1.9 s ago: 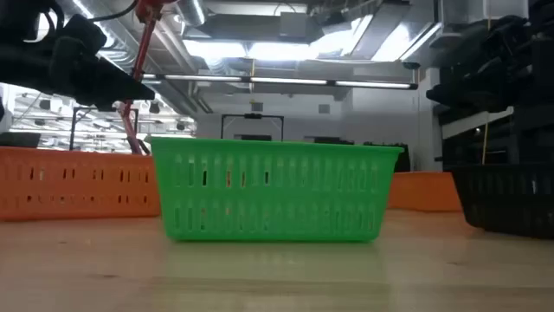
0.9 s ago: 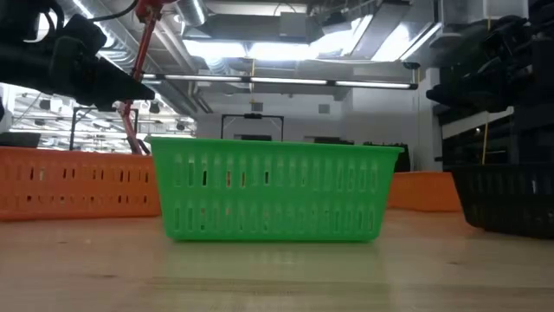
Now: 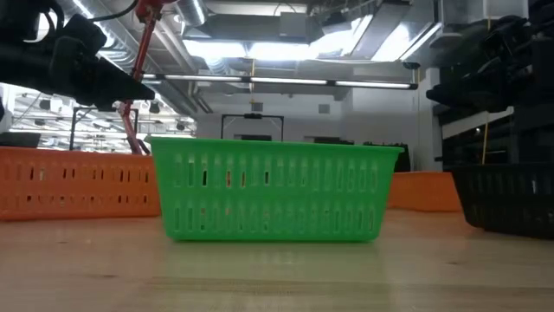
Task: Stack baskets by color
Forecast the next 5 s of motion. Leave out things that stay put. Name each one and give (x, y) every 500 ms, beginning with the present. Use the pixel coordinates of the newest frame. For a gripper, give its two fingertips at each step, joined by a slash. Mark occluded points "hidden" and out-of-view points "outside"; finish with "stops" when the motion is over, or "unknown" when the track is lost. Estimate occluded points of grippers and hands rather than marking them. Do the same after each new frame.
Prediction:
robot's left gripper: (154, 93)/(154, 92) (154, 93)/(154, 92) (154, 93)/(154, 92) (154, 93)/(154, 92) (154, 92)/(154, 93) (154, 92)/(154, 92) (154, 92)/(154, 92) (154, 92)/(154, 92) (154, 92)/(154, 92) (154, 70)/(153, 69) (154, 51)/(153, 50)
robot's right gripper: (436, 86)/(429, 91) (436, 86)/(429, 91) (436, 86)/(429, 91) (436, 86)/(429, 91) (436, 87)/(429, 90) (436, 88)/(429, 89) (436, 88)/(429, 89) (436, 87)/(429, 89) (436, 87)/(429, 89) (436, 87)/(429, 88) (435, 48)/(429, 55)

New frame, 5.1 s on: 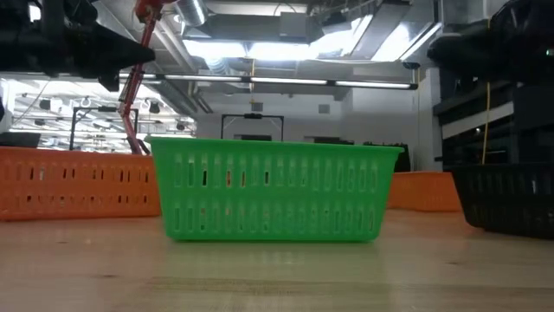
green plastic basket: hidden hidden hidden hidden hidden hidden hidden hidden hidden (329, 147) (381, 83)
robot's right gripper: (437, 32)/(431, 41) (448, 1)/(440, 12) (409, 3)/(403, 15) (422, 62)/(418, 70) (387, 116)/(385, 120) (341, 138)/(338, 137) (308, 162)/(305, 160) (313, 171)/(310, 168) (325, 188)/(324, 185) (325, 121)/(325, 121) (382, 74)/(382, 73)

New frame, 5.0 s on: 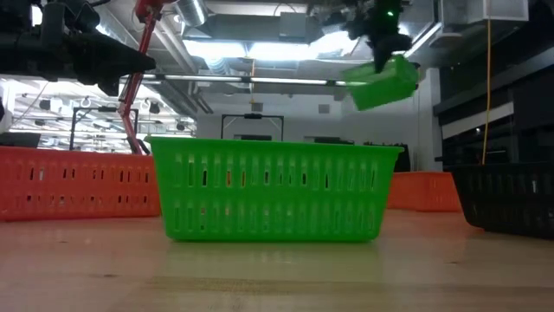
green plastic basket: (381, 83) (421, 127) (435, 145) (431, 154) (426, 155) (422, 161) (415, 171) stops
robot's left gripper: (154, 62)/(154, 61) (155, 69)/(154, 69) (155, 70)/(154, 69) (155, 72)/(155, 72) stops
robot's right gripper: (382, 74)/(382, 73) (412, 122)/(412, 122) (427, 139)/(427, 139) (422, 152)/(422, 152) (417, 149)/(416, 149) (417, 149)/(416, 149) (419, 150)/(414, 148) (411, 144)/(407, 141) (394, 135)/(393, 132) (413, 113)/(413, 113) (414, 117)/(414, 117)

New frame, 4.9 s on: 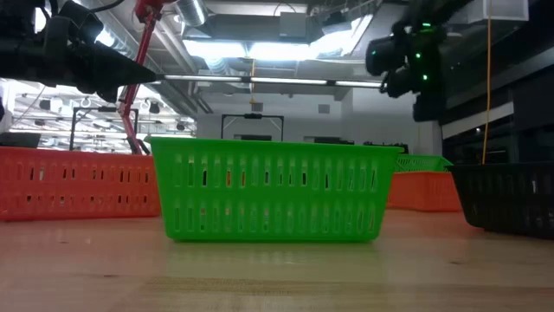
robot's right gripper: (433, 111)/(433, 111) (411, 132)/(411, 132) (409, 146)/(409, 146) (415, 157)/(415, 157) (401, 137)/(401, 137) (401, 157)/(401, 157) (403, 156)/(403, 156) (406, 157)/(406, 157) (447, 147)/(447, 147) (457, 181)/(457, 181) (442, 178)/(442, 178)

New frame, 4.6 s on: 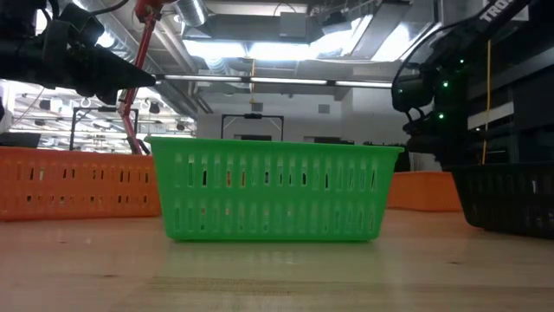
black plastic basket: (507, 199) (507, 199) (507, 199) (507, 199) (507, 199) (507, 199) (502, 199) (495, 198) (488, 198) (373, 123) (326, 116)
robot's right gripper: (450, 180)/(450, 180) (439, 177)/(439, 177) (404, 153)/(404, 153) (412, 90)/(412, 90) (447, 73)/(447, 73) (469, 65)/(454, 81) (504, 143)/(480, 154) (508, 172)/(483, 177) (494, 221)/(491, 221) (343, 108)/(343, 108) (313, 109)/(313, 109)

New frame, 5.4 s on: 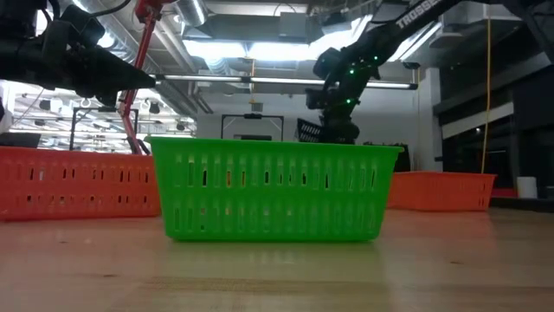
robot's left gripper: (155, 81)/(154, 80) (155, 81)/(154, 80) (154, 84)/(154, 84) (154, 85)/(154, 85) (121, 118)/(121, 118) (92, 187)/(92, 187) (194, 146)/(194, 146) (163, 104)/(163, 104) (150, 107)/(150, 107) (148, 101)/(148, 101) (148, 101)/(148, 101)
robot's right gripper: (318, 145)/(318, 145) (321, 146)/(320, 144) (319, 146)/(318, 142) (250, 100)/(249, 101) (327, 100)/(327, 100) (368, 62)/(368, 63) (383, 60)/(383, 61) (360, 67)/(362, 69) (318, 131)/(319, 131) (281, 150)/(282, 149) (277, 160)/(279, 159)

